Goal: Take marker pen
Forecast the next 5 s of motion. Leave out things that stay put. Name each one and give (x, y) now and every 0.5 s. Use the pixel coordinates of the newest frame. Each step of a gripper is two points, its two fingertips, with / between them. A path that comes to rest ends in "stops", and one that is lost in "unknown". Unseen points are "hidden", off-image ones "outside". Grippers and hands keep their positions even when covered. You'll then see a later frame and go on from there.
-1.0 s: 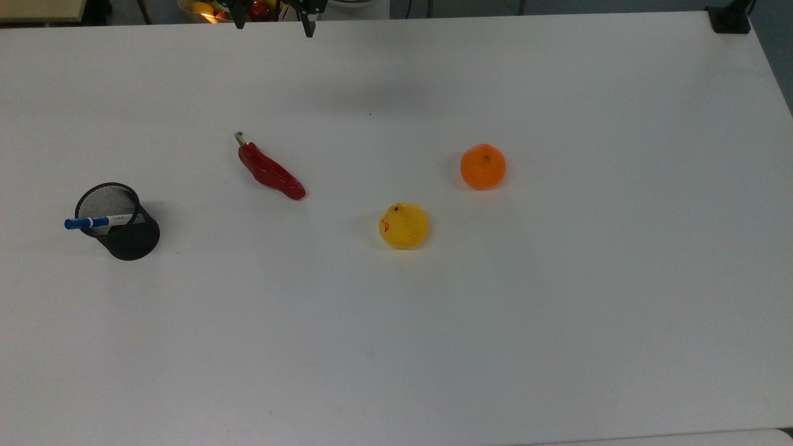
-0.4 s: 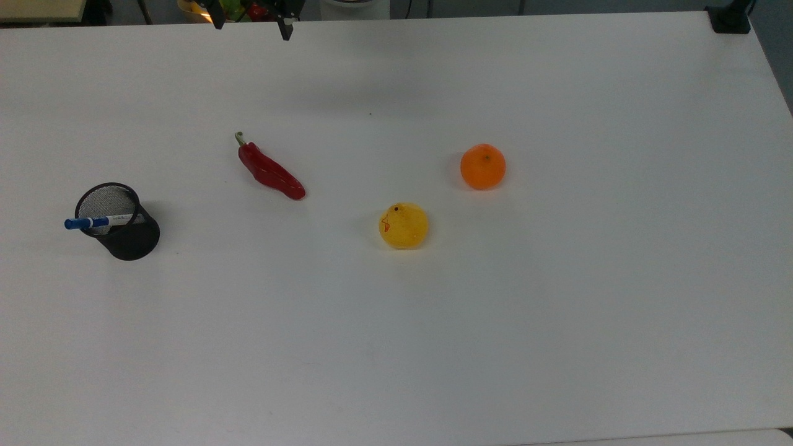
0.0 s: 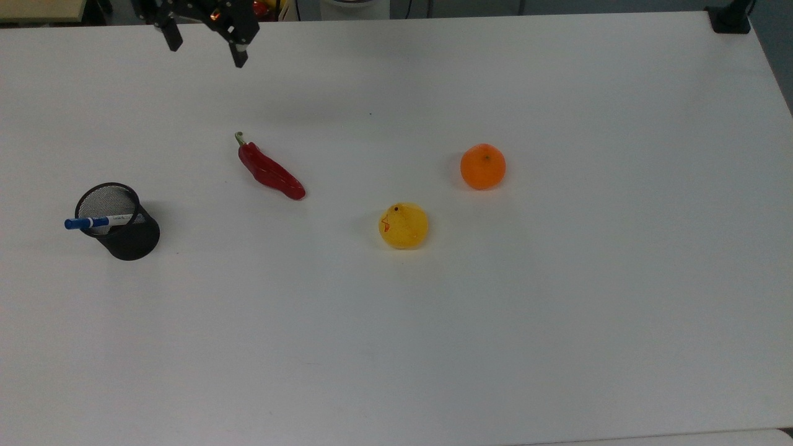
blue and white marker pen: (108, 222) (108, 222) (108, 222) (108, 222) (108, 222) (108, 222) (104, 222) (81, 219) (74, 189) (186, 148) (298, 132)
gripper: (181, 48)/(241, 63) (103, 115)/(155, 139) (43, 151)/(88, 179) (43, 184)/(78, 209) (55, 213)/(79, 230) (66, 223)/(76, 230) (67, 224)/(75, 229) (35, 218)/(43, 224) outside/(8, 187) (144, 158)/(154, 161) (279, 156)/(290, 156)

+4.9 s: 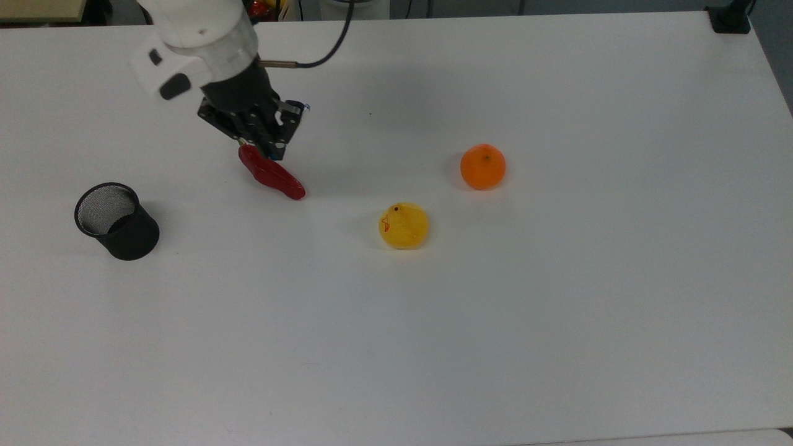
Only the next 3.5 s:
blue and white marker pen: (292, 131) (335, 135) (346, 140) (353, 144) stops
gripper: (267, 155)/(277, 156) (327, 166)/(337, 166) (343, 172)/(352, 172) (349, 175)/(358, 175) (345, 176)/(371, 175) (316, 163)/(372, 168) (266, 98)/(328, 109) (250, 57)/(314, 69)

